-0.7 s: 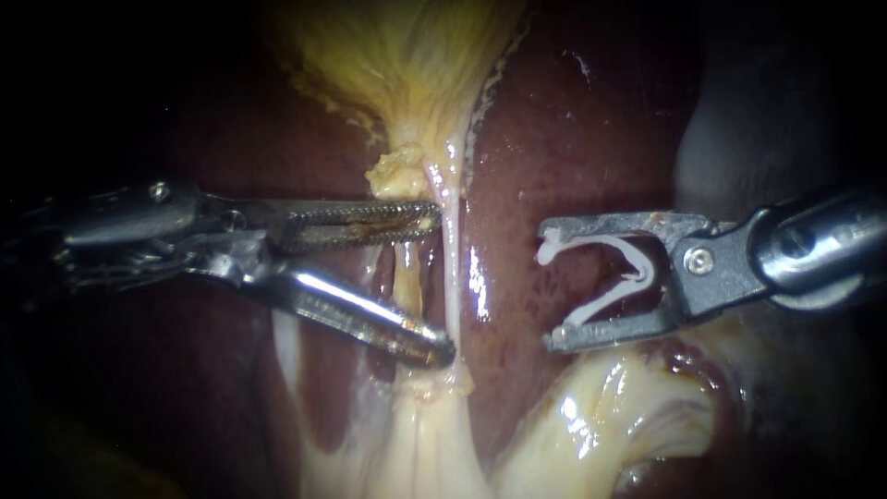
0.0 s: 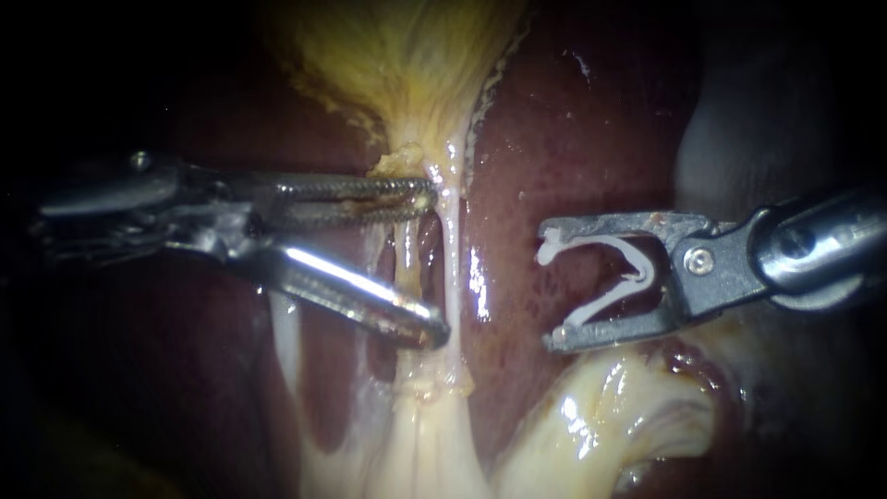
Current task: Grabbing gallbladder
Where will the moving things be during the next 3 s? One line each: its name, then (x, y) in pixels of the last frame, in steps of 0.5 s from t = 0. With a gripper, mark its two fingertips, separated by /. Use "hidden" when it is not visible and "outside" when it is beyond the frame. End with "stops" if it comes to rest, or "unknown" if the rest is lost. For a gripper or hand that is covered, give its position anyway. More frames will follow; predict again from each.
left gripper: (434, 195)/(446, 335) (420, 118)/(431, 249) (402, 118)/(409, 238) (407, 141)/(419, 248) (386, 134)/(392, 209) (365, 127)/(366, 169) (348, 122)/(345, 137)

